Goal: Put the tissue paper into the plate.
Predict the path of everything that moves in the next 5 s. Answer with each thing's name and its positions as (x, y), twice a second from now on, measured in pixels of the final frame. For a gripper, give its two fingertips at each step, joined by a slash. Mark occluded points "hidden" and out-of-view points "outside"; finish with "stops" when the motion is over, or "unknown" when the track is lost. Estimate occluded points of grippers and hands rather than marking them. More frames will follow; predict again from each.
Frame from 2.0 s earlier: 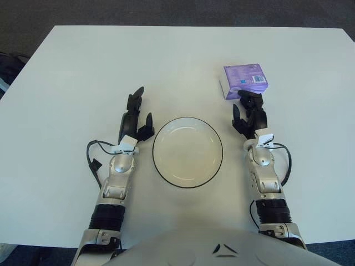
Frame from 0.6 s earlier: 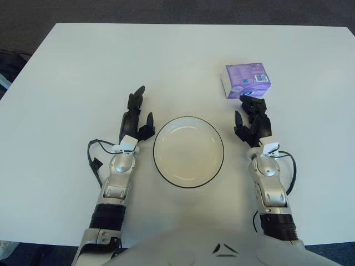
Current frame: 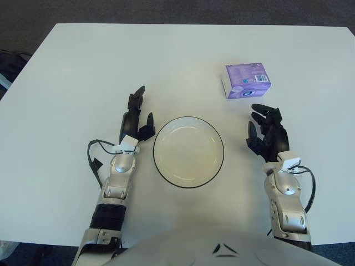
right gripper: (250, 121)/(252, 106) (261, 105)/(267, 82) (265, 87)/(278, 58) (267, 78)/(281, 41) (264, 81)/(272, 35) (260, 86)/(261, 32) (253, 91)/(246, 43) (246, 91)/(237, 44) (243, 92)/(232, 46) (243, 92)/(227, 47) (243, 94)/(225, 52)

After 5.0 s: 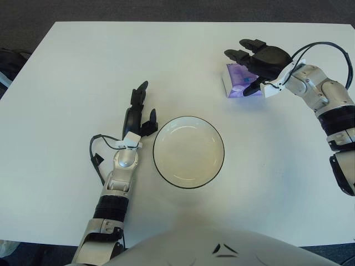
right gripper: (243, 94)/(225, 52) (246, 94)/(227, 53) (248, 94)/(230, 53) (250, 92)/(234, 51) (250, 92)/(234, 52) (249, 95)/(233, 56) (248, 96)/(231, 59) (246, 98)/(229, 60) (243, 99)/(227, 61) (239, 98)/(227, 61) (234, 96)/(228, 62)

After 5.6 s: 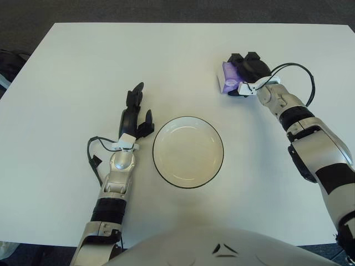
purple tissue pack: (241, 77) (239, 77) (238, 77) (237, 72) (236, 62) (235, 52) (229, 57) (215, 89) (205, 114) (201, 127) (198, 138)
right gripper: (229, 94)/(229, 62) (228, 93)/(227, 62) (228, 93)/(226, 62) (227, 91)/(225, 57) (225, 84)/(226, 44) (223, 78)/(226, 31) (218, 85)/(221, 35) (212, 115)/(205, 66) (211, 138)/(191, 91) (211, 151)/(185, 107) (212, 162)/(179, 121)

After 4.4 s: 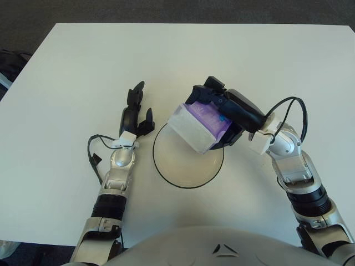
purple tissue pack: (202, 124) (199, 136) (195, 146) (194, 153) (192, 152) (189, 147) (186, 142) (184, 137) (183, 137) (183, 144) (186, 149)
left gripper: (150, 108)/(144, 81) (150, 107)/(143, 80) (150, 105)/(144, 79) (150, 105)/(143, 79) (151, 106)/(144, 79) (150, 105)/(142, 77) (147, 101)/(139, 72) (144, 98)/(135, 67) (143, 96)/(133, 64) (145, 96)/(135, 65) (147, 94)/(136, 63)
right gripper: (210, 149)/(186, 104) (212, 160)/(180, 118) (214, 167)/(174, 131) (215, 172)/(172, 140) (214, 171)/(171, 140) (211, 167)/(167, 133) (204, 164)/(162, 124) (198, 162)/(157, 114) (196, 160)/(157, 110) (198, 158)/(160, 111) (206, 153)/(165, 111)

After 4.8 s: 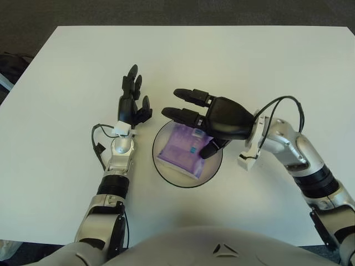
left gripper: (146, 96)/(136, 65) (149, 92)/(137, 60) (150, 91)/(139, 60) (149, 92)/(139, 64) (149, 95)/(139, 69) (147, 105)/(139, 79) (148, 108)/(140, 81) stops
right gripper: (201, 156)/(162, 111) (214, 149)/(170, 111) (219, 149)/(172, 113) (211, 131)/(173, 89) (206, 112)/(179, 66) (211, 89)/(202, 53) (212, 92)/(209, 62) (215, 99)/(211, 73) (217, 104)/(213, 79) (218, 108)/(216, 85) (224, 107)/(226, 87)

